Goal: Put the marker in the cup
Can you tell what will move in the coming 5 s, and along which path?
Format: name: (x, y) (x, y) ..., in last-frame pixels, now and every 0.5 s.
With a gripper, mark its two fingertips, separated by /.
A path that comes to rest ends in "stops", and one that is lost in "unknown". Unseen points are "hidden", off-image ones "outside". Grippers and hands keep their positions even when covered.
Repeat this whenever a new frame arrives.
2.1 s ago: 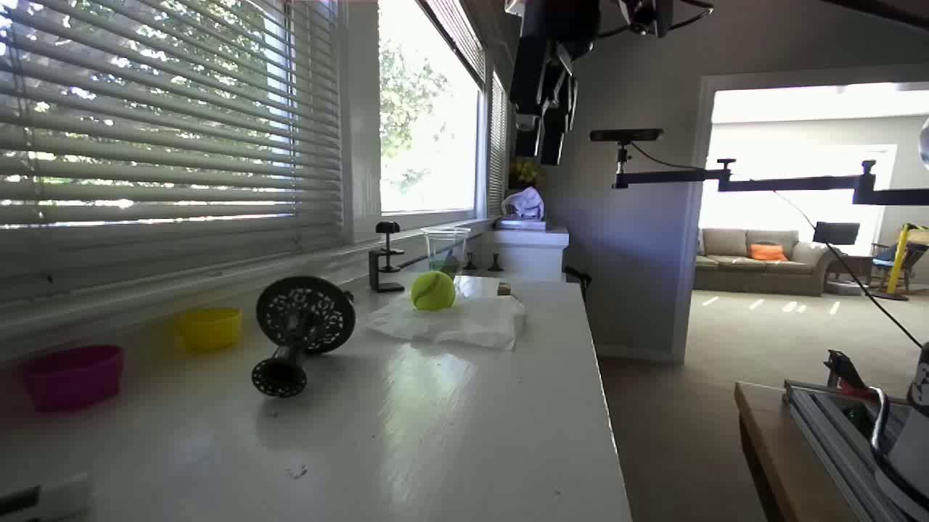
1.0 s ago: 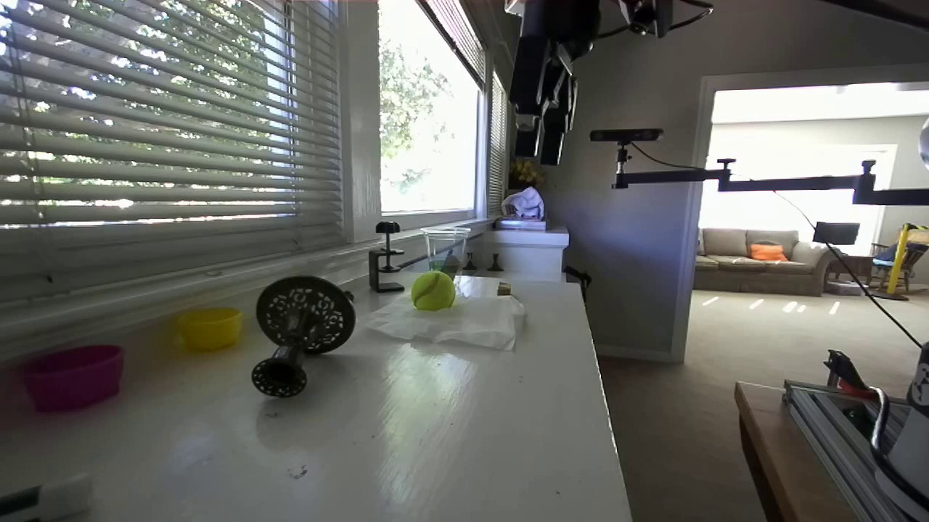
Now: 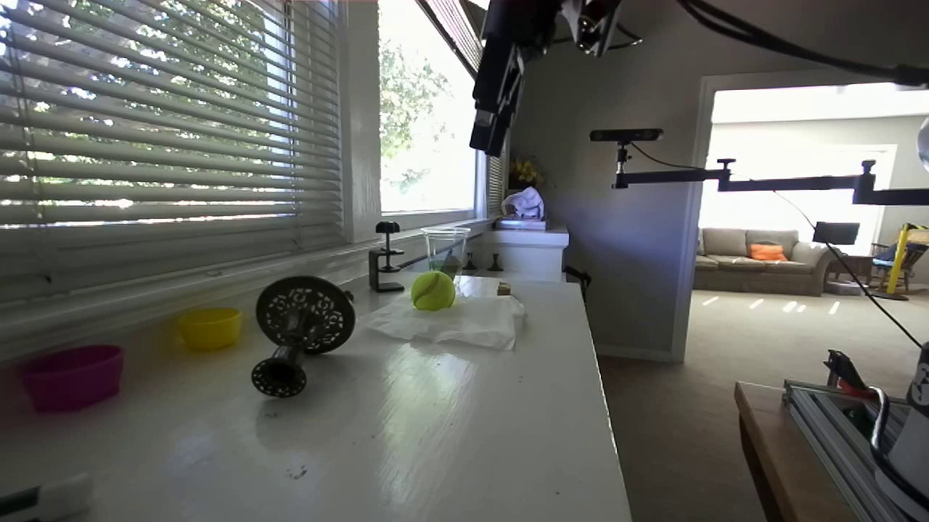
gripper: (493, 157)/(479, 152) (410, 141)/(410, 142) (348, 98)/(373, 98) (338, 85)/(372, 84) (312, 111)/(365, 108) (229, 203)/(291, 212) (102, 283)/(118, 317) (48, 342)/(2, 423) outside outside (18, 482)/outside

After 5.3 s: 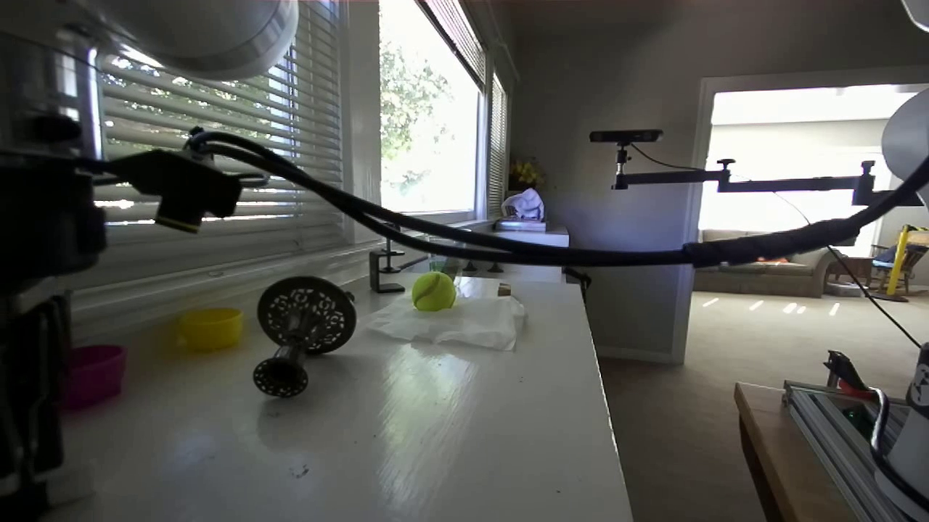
green-capped marker: (20, 502) (87, 383) (153, 264) (249, 208) (363, 194) (472, 182) (485, 176) (448, 121) (462, 138) (485, 180) (489, 188)
gripper: (43, 466)/outside (57, 482)/(48, 505) (156, 279)/(159, 288) (377, 203)/(385, 207) (473, 188)/(478, 191) (496, 184)/(497, 186) (512, 185)/(511, 187) (475, 127)/(475, 129) (488, 146)/(486, 149) (505, 181)/(502, 185) (499, 177)/(498, 180)

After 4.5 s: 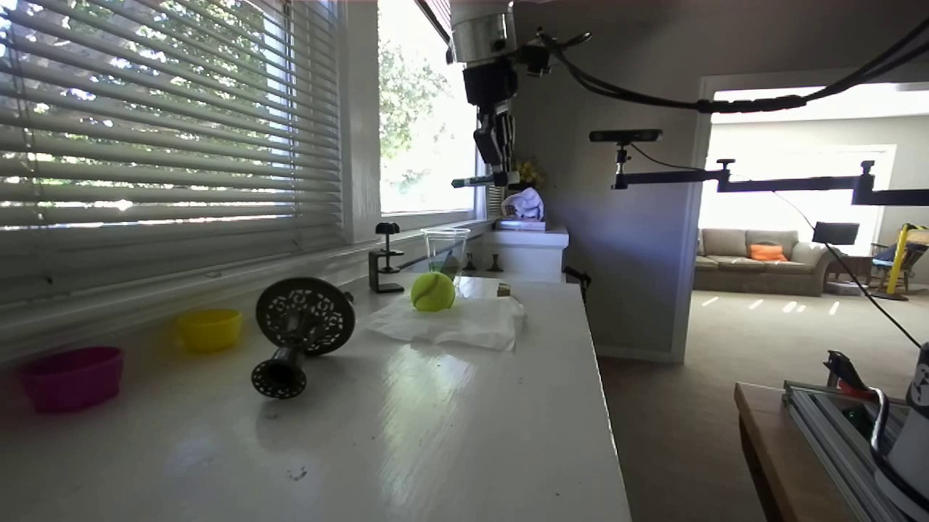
green-capped marker: (485, 180) (489, 187) (493, 194) (493, 197) (490, 196) (477, 197) (478, 215) (467, 247) (537, 281) (550, 281) (550, 281)
clear plastic cup: (446, 254) (446, 254) (446, 254) (446, 254) (446, 254) (446, 254) (448, 254) (460, 253) (488, 268) stops
gripper: (505, 181)/(502, 184) (500, 177)/(499, 181) (502, 186)/(503, 189) (524, 193)/(525, 196) (515, 193)/(516, 196) (495, 184)/(495, 186) (495, 202)/(496, 204) (496, 211)/(498, 214) (466, 190)/(469, 199) (441, 159)/(440, 172) (437, 151)/(428, 165)

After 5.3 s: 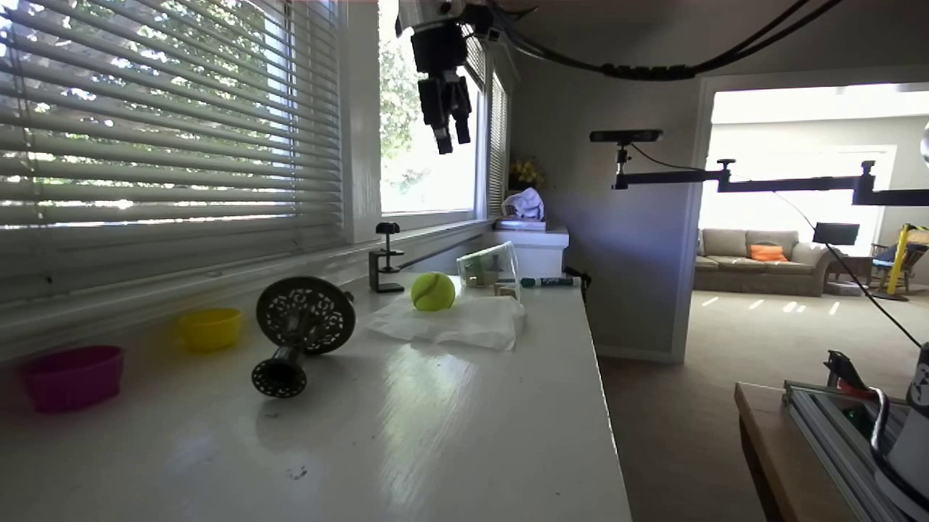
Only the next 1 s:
gripper: (464, 143)/(447, 154) (484, 135)/(465, 141) (485, 136)/(467, 143)

